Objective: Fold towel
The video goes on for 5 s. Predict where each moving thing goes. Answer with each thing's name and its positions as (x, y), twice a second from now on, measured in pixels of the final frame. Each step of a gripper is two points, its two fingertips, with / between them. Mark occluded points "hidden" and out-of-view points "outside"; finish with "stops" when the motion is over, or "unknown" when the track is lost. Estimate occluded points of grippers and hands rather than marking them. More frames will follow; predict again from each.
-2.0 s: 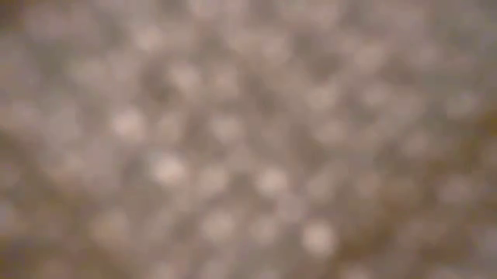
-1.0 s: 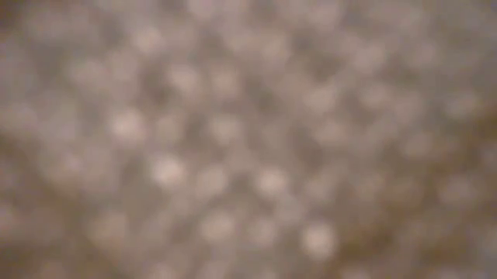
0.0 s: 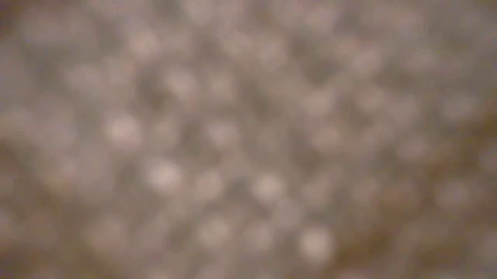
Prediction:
white and beige plaid towel: (248, 139) (248, 139) (229, 134) (210, 129) (210, 131) (215, 135) (220, 139) (224, 141) (226, 139) (294, 96) (404, 70)
robot's right gripper: outside outside outside outside outside (246, 28)/(246, 28) (268, 4)/(268, 4) (241, 20)/(242, 29) (238, 34)/(239, 33) outside outside

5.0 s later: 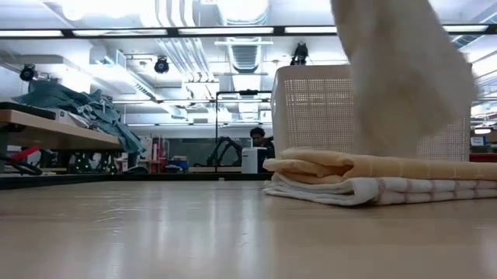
white and beige plaid towel: (404, 70) (287, 85) (276, 84) (262, 85) (252, 88) (242, 90) (241, 91) (236, 89) (214, 92) (217, 105) (234, 127)

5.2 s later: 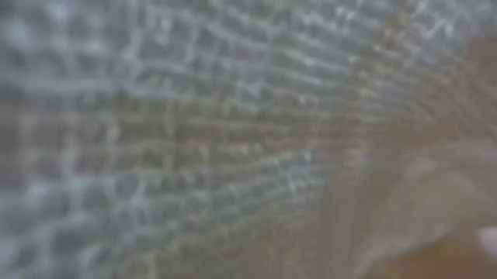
white and beige plaid towel: (241, 136) (240, 136) (239, 136) (238, 137) (242, 140) (233, 147) (214, 157) (194, 167) (197, 172) (213, 188) (237, 208)
robot's right gripper: outside outside outside outside (298, 5)/(298, 5) (257, 25)/(257, 25) (236, 27)/(236, 27) (218, 66)/(218, 66) (212, 76)/(209, 74) (207, 51)/(202, 47) (237, 35)/(228, 37)

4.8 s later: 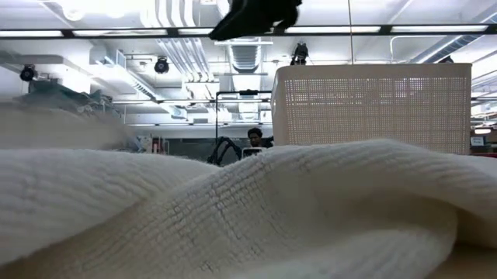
white and beige plaid towel: (229, 203) (241, 211) (241, 211) (241, 211) (238, 211) (229, 211) (230, 211) (237, 211) (237, 210) (237, 209) (231, 206)
robot's right gripper: (212, 36)/(206, 34) (275, 22)/(263, 28) (313, 10)/(298, 19) (315, 10)/(299, 20) (348, 54)/(327, 65) (346, 71)/(324, 81) (255, 41)/(242, 49) (139, 133)/(143, 145) (108, 186)/(132, 196) (39, 205)/(70, 215) outside

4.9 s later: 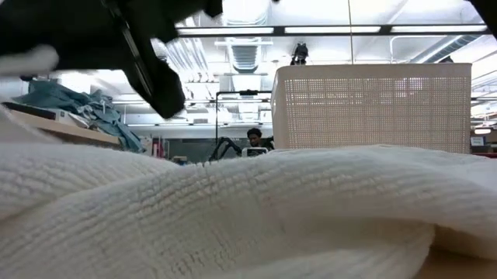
white and beige plaid towel: (233, 208) (225, 201) (228, 205) (231, 206) (234, 208) (237, 210) (211, 209) (202, 199) (202, 183) (204, 179) (206, 151)
robot's right gripper: outside outside outside outside (141, 9)/(141, 47) (435, 29)/(343, 57) (313, 277)/(289, 238) (244, 237)/(244, 236) (234, 183)/(234, 183) (238, 187)/(238, 187) (277, 111)/(277, 111)

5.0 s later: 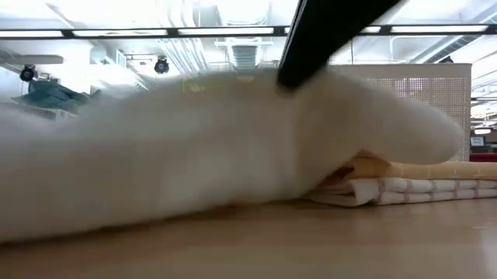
white and beige plaid towel: (206, 151) (201, 127) (200, 129) (172, 166) (97, 192) (90, 206) (101, 217) (105, 223) (97, 219) (77, 168) (118, 120)
robot's right gripper: (277, 111)/(277, 111) outside outside outside (289, 7)/(297, 66) (87, 76)/(117, 115) (35, 92)/(55, 108) (39, 133)/(65, 156) outside/(1, 243) outside outside

